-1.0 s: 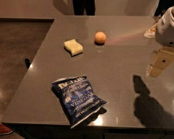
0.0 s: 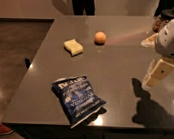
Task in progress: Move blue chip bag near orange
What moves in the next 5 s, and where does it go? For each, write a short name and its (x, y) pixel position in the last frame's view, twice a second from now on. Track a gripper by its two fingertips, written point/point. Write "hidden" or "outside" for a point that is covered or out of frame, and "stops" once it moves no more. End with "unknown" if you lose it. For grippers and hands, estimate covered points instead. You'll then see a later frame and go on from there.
blue chip bag: (77, 99) (77, 99) (77, 99) (77, 99) (77, 99) (79, 94) (84, 82) (89, 70) (96, 53) (104, 44) (112, 43)
robot gripper: (141, 44)/(144, 88) (127, 57)/(132, 102) (112, 67)/(118, 113) (100, 74)/(106, 120) (94, 81)/(98, 120) (92, 82)/(94, 114) (96, 73)/(97, 94) (100, 64)/(101, 73) (105, 50)/(106, 55) (113, 42)/(114, 46) (120, 40)/(121, 43)

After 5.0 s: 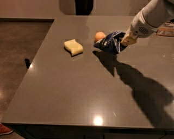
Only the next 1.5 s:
blue chip bag: (112, 43) (114, 45) (114, 47) (114, 49)
robot gripper: (120, 40)/(121, 43) (122, 42)/(124, 45) (123, 41)/(123, 49) (123, 40)/(121, 54)

